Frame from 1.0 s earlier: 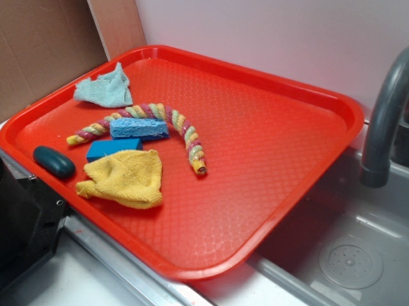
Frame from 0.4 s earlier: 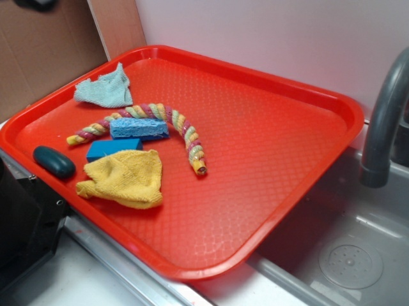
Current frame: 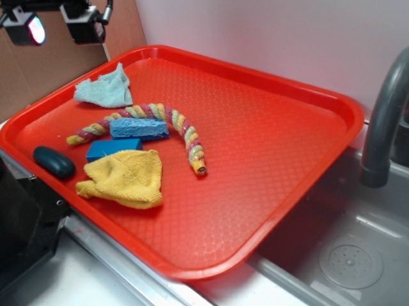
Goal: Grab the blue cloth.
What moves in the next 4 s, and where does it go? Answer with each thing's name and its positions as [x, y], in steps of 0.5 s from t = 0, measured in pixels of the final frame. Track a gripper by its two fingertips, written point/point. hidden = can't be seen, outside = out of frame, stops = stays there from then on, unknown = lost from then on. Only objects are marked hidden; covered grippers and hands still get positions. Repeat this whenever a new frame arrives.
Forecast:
light blue cloth: [105, 89] [105, 89] [105, 89] [106, 90] [108, 89] [105, 74] [96, 50] [88, 26] hidden
robot's right gripper: [41, 41]/[89, 40] [41, 50]/[91, 46] [72, 69]/[116, 62] [90, 83]/[131, 78] [99, 90]/[138, 86] [109, 89]/[132, 86] [111, 91]/[123, 90] [85, 55]/[98, 54] outside

